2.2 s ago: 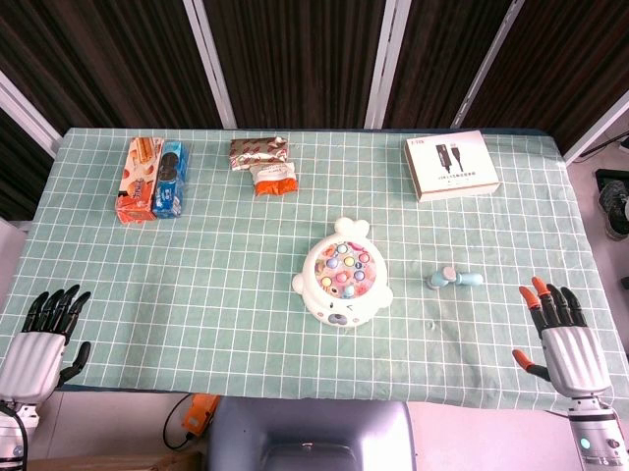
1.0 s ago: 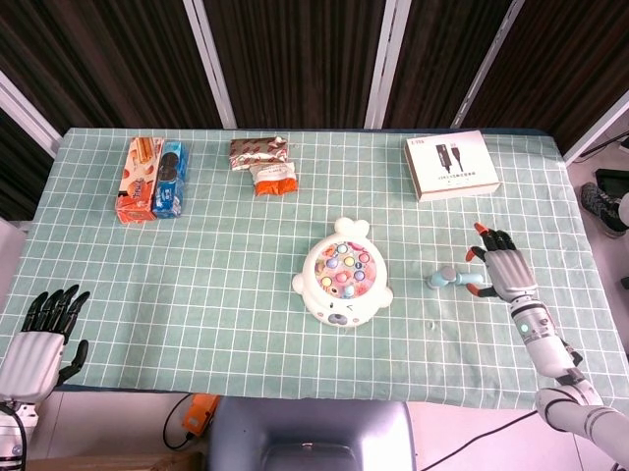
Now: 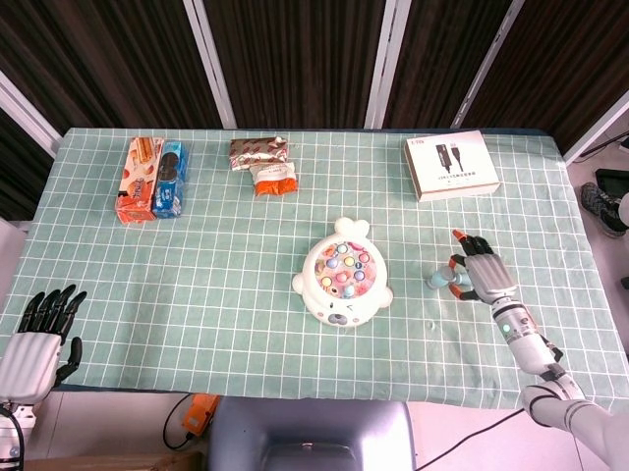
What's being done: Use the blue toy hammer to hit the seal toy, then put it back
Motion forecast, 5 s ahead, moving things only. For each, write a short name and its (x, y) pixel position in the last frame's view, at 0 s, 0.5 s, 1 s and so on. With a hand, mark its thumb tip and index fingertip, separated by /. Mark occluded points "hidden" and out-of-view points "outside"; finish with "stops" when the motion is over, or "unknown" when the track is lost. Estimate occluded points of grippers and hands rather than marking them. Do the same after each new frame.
blue toy hammer: (453, 279) (453, 279) (453, 278) (454, 277) (454, 276) (455, 276) (456, 276) (456, 276) (456, 264) (407, 254) (376, 261)
right robot hand: (450, 286)/(451, 267) (448, 285)/(448, 267) (449, 282)/(449, 267) (450, 281)/(452, 267) (451, 280)/(454, 267) (452, 280)/(455, 267) (452, 281)/(455, 268) (451, 281)/(455, 268) (449, 270)/(455, 256) (404, 260)/(406, 244) (374, 264)/(367, 250)

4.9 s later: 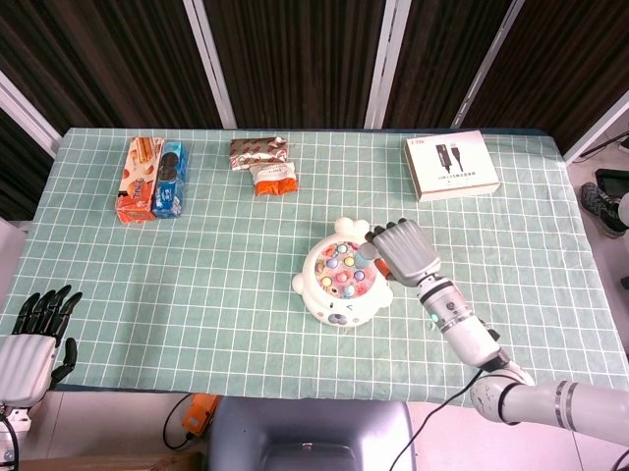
blue toy hammer: (378, 256) (367, 279) (369, 279) (368, 277) (364, 274) (357, 265) (359, 265) (356, 256) (353, 251) (355, 254) (365, 257)
right robot hand: (377, 260)/(371, 245) (360, 281)/(349, 269) (362, 282)/(351, 271) (360, 281)/(349, 272) (357, 278)/(347, 267) (350, 270)/(341, 259) (351, 269)/(342, 259) (348, 261)/(340, 249) (345, 255)/(337, 242) (344, 258)/(336, 246) (358, 260)/(350, 246)

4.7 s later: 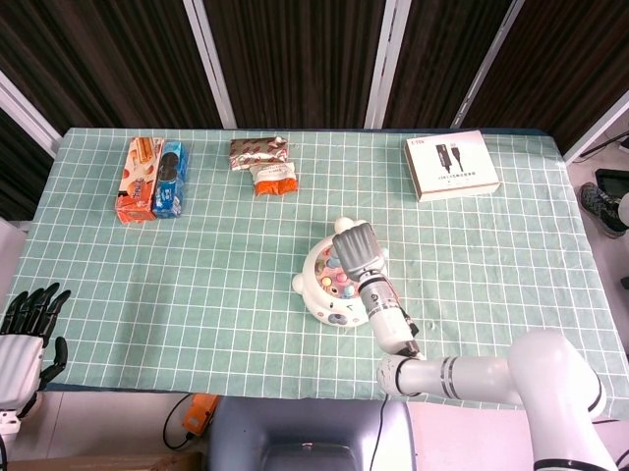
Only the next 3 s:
blue toy hammer: (355, 255) (372, 258) (449, 281) (460, 289) stops
right robot hand: (345, 258)/(337, 246) (367, 261)/(359, 245) (444, 287)/(441, 269) (455, 296)/(454, 279) (457, 297)/(455, 280) (460, 298)/(456, 278) (465, 300)/(458, 274)

